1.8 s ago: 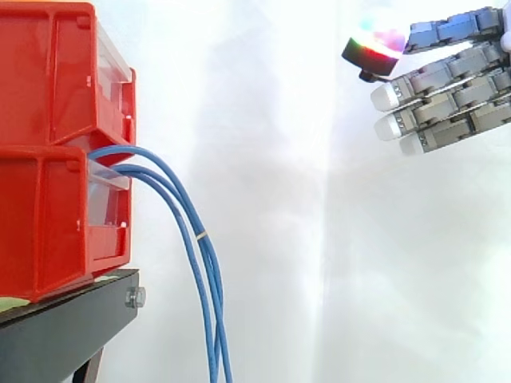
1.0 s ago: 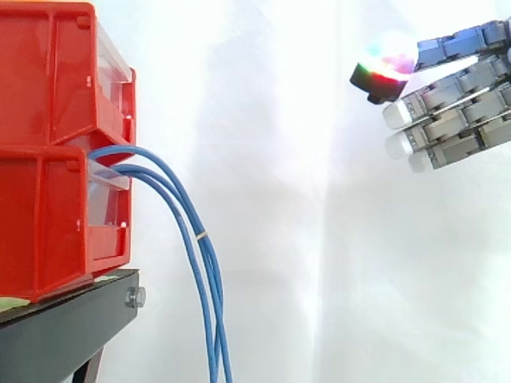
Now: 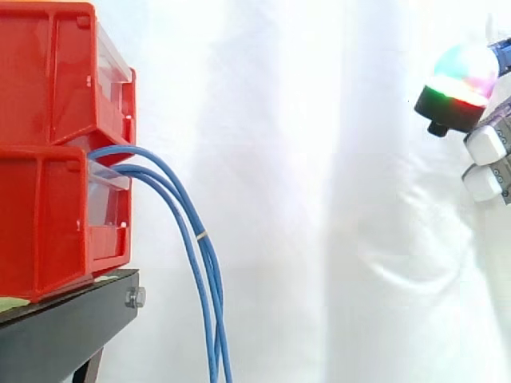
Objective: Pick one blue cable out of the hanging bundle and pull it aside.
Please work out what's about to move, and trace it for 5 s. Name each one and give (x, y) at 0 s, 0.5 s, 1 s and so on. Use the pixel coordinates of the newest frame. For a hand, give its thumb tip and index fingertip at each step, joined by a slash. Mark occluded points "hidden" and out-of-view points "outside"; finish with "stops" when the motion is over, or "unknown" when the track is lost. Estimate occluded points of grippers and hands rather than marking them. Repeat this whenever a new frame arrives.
bundle of blue cables: (196, 233) (196, 233) (198, 235) (200, 237) (201, 238) (191, 239) (179, 241) (221, 229) (226, 229) (211, 234) (194, 239)
yellow twist tie: (201, 235) (201, 235) (212, 224) (222, 212) (228, 205) hidden hidden hidden hidden hidden hidden
five-fingered robot hand: (509, 0)/(461, 78) (509, 0)/(471, 64) (509, 0)/(471, 64) (509, 0)/(471, 64) (509, 0)/(472, 66) (509, 0)/(473, 69) (509, 0)/(475, 71) stops
human hand on the left: outside (394, 206)/(386, 223) (328, 202)/(322, 217) (263, 198)/(259, 211) (194, 118)/(179, 124) (130, 2)/(104, 5) outside outside outside outside outside
human hand on the right: outside (487, 182)/(458, 192) (383, 213)/(354, 228) (279, 243)/(249, 264) (248, 292)/(221, 319) (249, 274)/(233, 286) (175, 188)/(136, 159) (172, 188)/(121, 158) (165, 183)/(118, 164) (152, 180)/(114, 161) (137, 172)/(112, 164)

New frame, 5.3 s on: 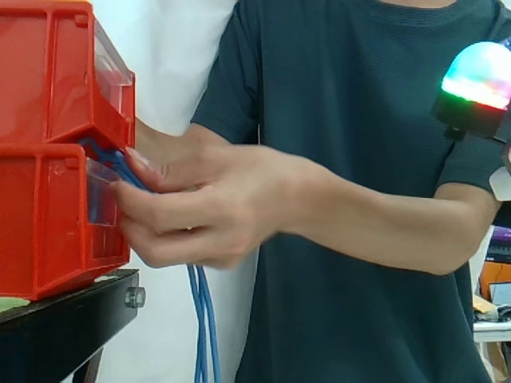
bundle of blue cables: (187, 243) (163, 243) (184, 241) (175, 241) (175, 240) (188, 239) (202, 238) (212, 236) (214, 230) (232, 230) (233, 229)
yellow twist tie: hidden hidden hidden hidden hidden hidden (208, 128) (217, 134) (193, 123) (225, 124) (213, 150)
five-fingered robot hand: (509, 0)/(479, 77) (509, 0)/(481, 81) (509, 0)/(482, 80) (509, 0)/(456, 53) (509, 0)/(442, 38) (509, 0)/(446, 41) (509, 0)/(450, 45) (509, 0)/(461, 56) (509, 0)/(454, 53) (509, 0)/(449, 57) (509, 0)/(450, 56)
human hand on the left: outside outside outside outside outside outside (208, 131)/(203, 136) (217, 137)/(209, 140) (195, 126)/(185, 129) (224, 126)/(219, 129) (213, 151)/(208, 158)
human hand on the right: (129, 153)/(117, 188) (152, 255)/(141, 185) (160, 191)/(124, 166) (154, 226)/(134, 187) (151, 240)/(136, 196) (152, 223)/(128, 186) (153, 206)/(120, 177) (160, 199)/(126, 188) (201, 196)/(157, 221) (209, 208)/(182, 230) (211, 210)/(186, 232)

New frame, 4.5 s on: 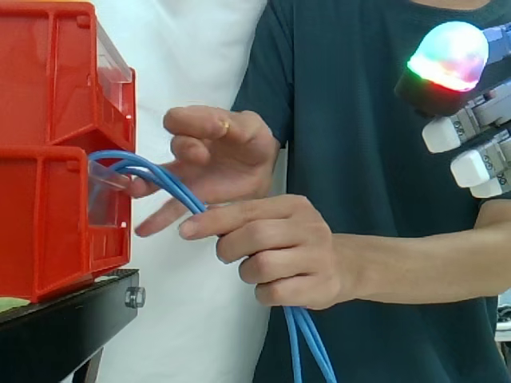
bundle of blue cables: (232, 230) (233, 229) (234, 227) (236, 226) (238, 225) (232, 230) (212, 244) (193, 244) stops
yellow twist tie: (225, 124) (213, 150) (201, 175) (197, 192) (204, 198) (193, 209) (177, 219) (177, 222) (182, 224) stops
five-fingered robot hand: (509, 0)/(449, 57) (509, 0)/(450, 56) (509, 0)/(451, 54) (509, 0)/(453, 52) (509, 0)/(457, 50) stops
human hand on the left: (224, 126)/(219, 129) (213, 151)/(208, 158) (203, 175)/(198, 187) (197, 194)/(197, 196) (198, 204)/(211, 174) (186, 218)/(196, 203) (179, 236)/(176, 214) (167, 243)/(171, 233) (183, 226)/(191, 233) (240, 180)/(225, 191) outside
human hand on the right: (209, 208)/(182, 230) (211, 210)/(186, 232) (213, 213)/(189, 234) (215, 213)/(194, 236) (219, 211)/(200, 238) (216, 213)/(196, 234) (209, 227)/(184, 236) (252, 273)/(245, 246) (287, 295)/(316, 255) outside outside

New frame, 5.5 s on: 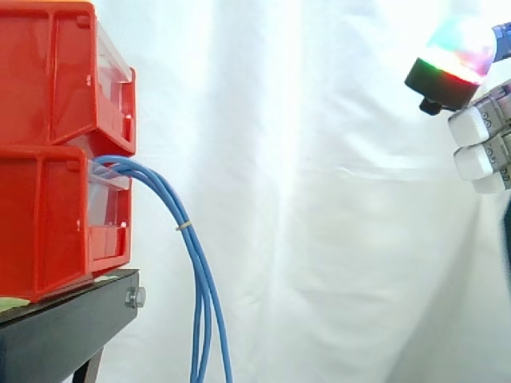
five-fingered robot hand: (509, 0)/(457, 50) (509, 0)/(448, 20) (499, 0)/(424, 0) (479, 0)/(395, 0) (475, 0)/(391, 0) (475, 0)/(390, 0) (478, 0)/(395, 0) (473, 0)/(391, 11) (461, 0)/(377, 21) (467, 0)/(386, 61) (459, 34)/(375, 107)

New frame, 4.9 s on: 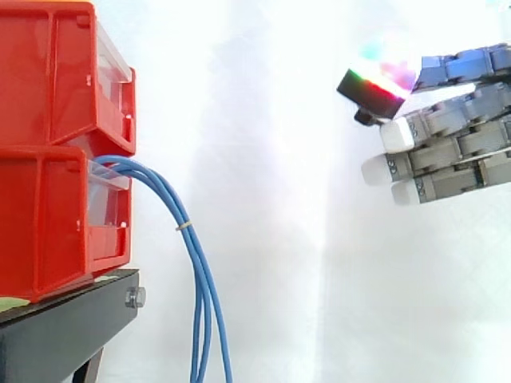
bundle of blue cables: (192, 243) (192, 243) (192, 243) (192, 243) (192, 243) (192, 243) (197, 239) (206, 234) (209, 233) (209, 230) (209, 228)
yellow twist tie: (184, 226) (184, 226) (184, 226) (184, 226) (184, 226) (184, 226) (187, 220) (191, 210) (192, 205) (189, 199) (186, 193)
five-fingered robot hand: (467, 0)/(386, 68) (427, 172)/(329, 263) (387, 236)/(300, 313) (361, 233)/(283, 297) (341, 244)/(259, 301) (304, 273)/(218, 329) (280, 287)/(198, 337) (276, 270)/(203, 311) (268, 245)/(201, 284) (259, 233)/(194, 269) (251, 222)/(188, 255)

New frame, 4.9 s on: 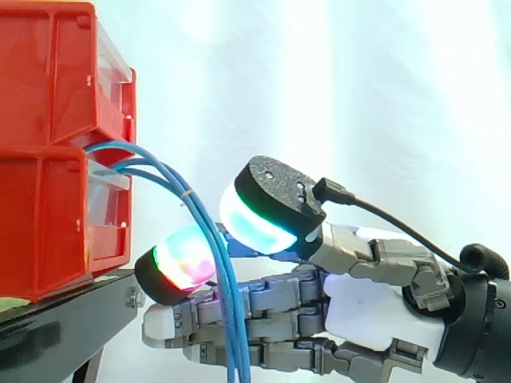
bundle of blue cables: (209, 228) (210, 225) (199, 227) (200, 229) (214, 219) (212, 220) (218, 219) (221, 220) (224, 220) stops
yellow twist tie: (186, 195) (186, 184) (185, 171) (184, 191) (193, 167) (193, 172) (196, 173) (197, 178) (197, 178) (200, 178) (203, 177)
five-fingered robot hand: (252, 223)/(188, 257) (244, 217)/(187, 247) (230, 208)/(176, 235) (233, 233)/(180, 257) (244, 203)/(196, 223) (243, 212)/(196, 226) (249, 210)/(202, 221) (252, 185)/(204, 223) (246, 184)/(204, 223) (247, 179)/(206, 219) (247, 174)/(207, 215)

